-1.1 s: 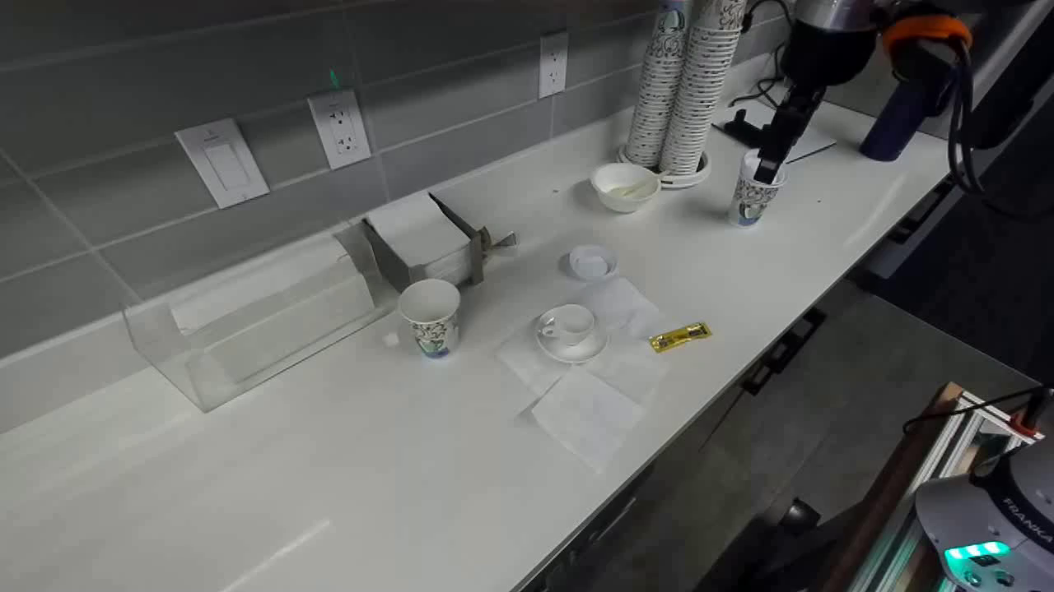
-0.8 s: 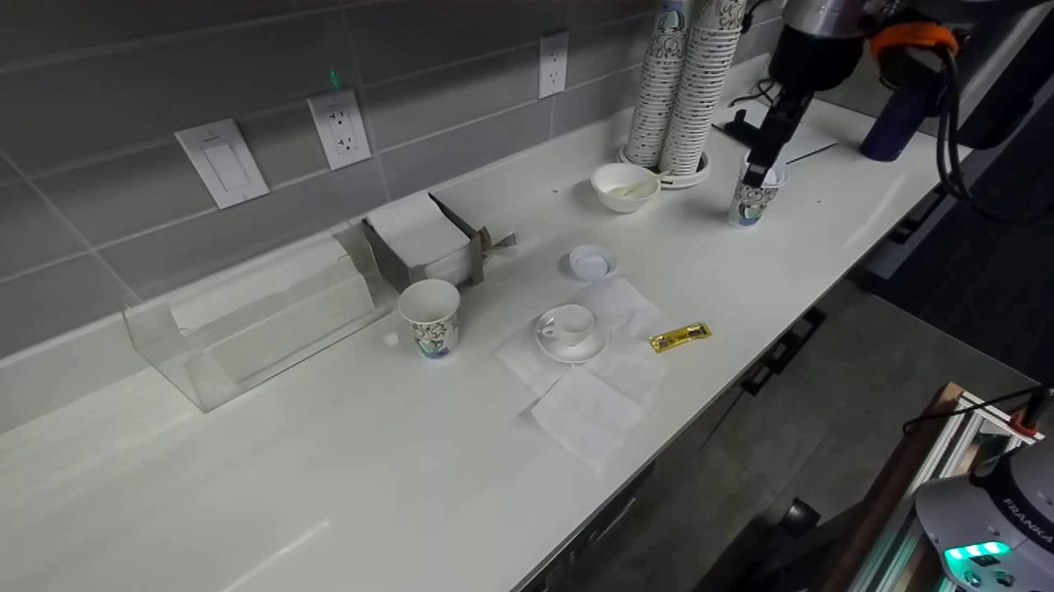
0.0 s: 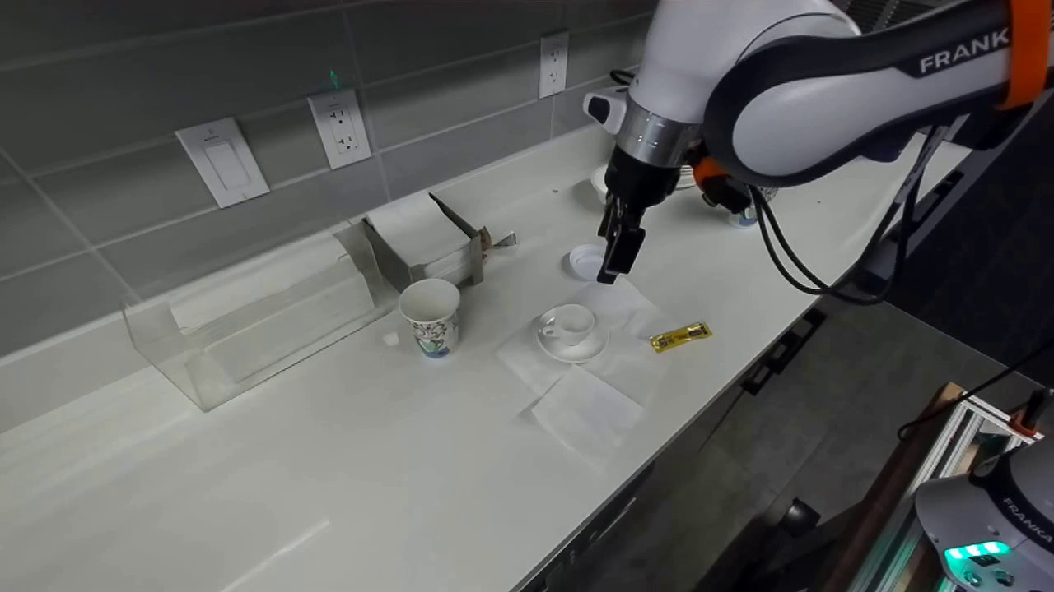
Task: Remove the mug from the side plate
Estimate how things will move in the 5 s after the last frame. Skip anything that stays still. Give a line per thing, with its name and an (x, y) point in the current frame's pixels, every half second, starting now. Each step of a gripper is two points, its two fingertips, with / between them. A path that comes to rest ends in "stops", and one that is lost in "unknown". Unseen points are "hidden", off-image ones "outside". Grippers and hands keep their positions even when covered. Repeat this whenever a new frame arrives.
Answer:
small white mug: (570, 326) (570, 326) (570, 326) (570, 326) (570, 326) (572, 328) (577, 323) (594, 300) (610, 278) (653, 285) (680, 289)
gripper: (606, 235)/(605, 278) (597, 254)/(599, 297) (559, 279)/(564, 322) (546, 295)/(553, 329) (540, 310)/(551, 341) (541, 322)/(550, 344) (548, 330)/(551, 335) (542, 311)/(544, 316) (579, 275)/(579, 279) (630, 282)/(628, 286) (670, 285)/(667, 288)

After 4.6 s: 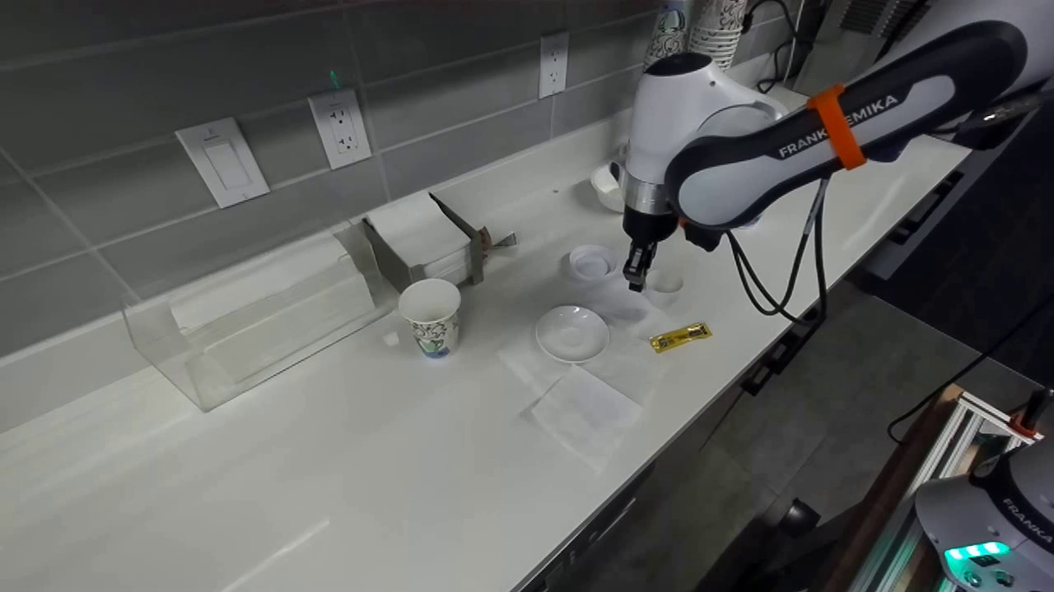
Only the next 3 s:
small white mug: (662, 288) (684, 290) (700, 290) (699, 277) (695, 263) (687, 267) (682, 271)
gripper: (639, 284)/(637, 288) (675, 282)/(672, 286) (677, 283)/(674, 286) (680, 264)/(677, 267) (673, 255)/(670, 258) (666, 259)/(663, 262) (663, 260)/(658, 266)

